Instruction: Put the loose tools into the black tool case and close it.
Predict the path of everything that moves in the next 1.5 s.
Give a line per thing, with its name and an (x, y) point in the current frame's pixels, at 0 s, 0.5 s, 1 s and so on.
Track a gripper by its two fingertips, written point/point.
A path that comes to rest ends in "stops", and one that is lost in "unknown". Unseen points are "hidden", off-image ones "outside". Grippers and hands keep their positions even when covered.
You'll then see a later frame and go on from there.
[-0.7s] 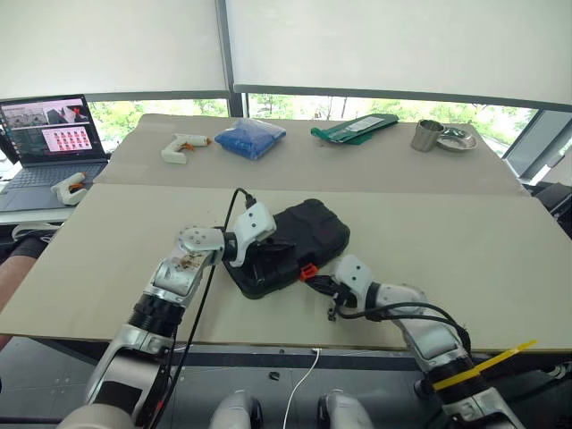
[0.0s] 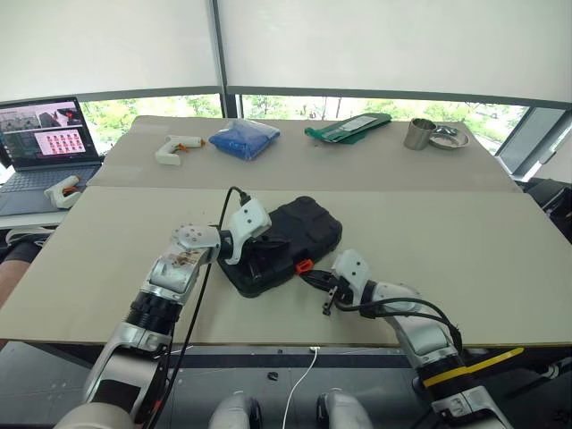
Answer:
left gripper: (290, 240)/(288, 244) (257, 241)/(261, 252) (217, 242)/(229, 263) (176, 242)/(196, 273)
right gripper: (300, 273)/(299, 275) (326, 267)/(322, 277) (358, 260)/(349, 279) (390, 253)/(377, 282)

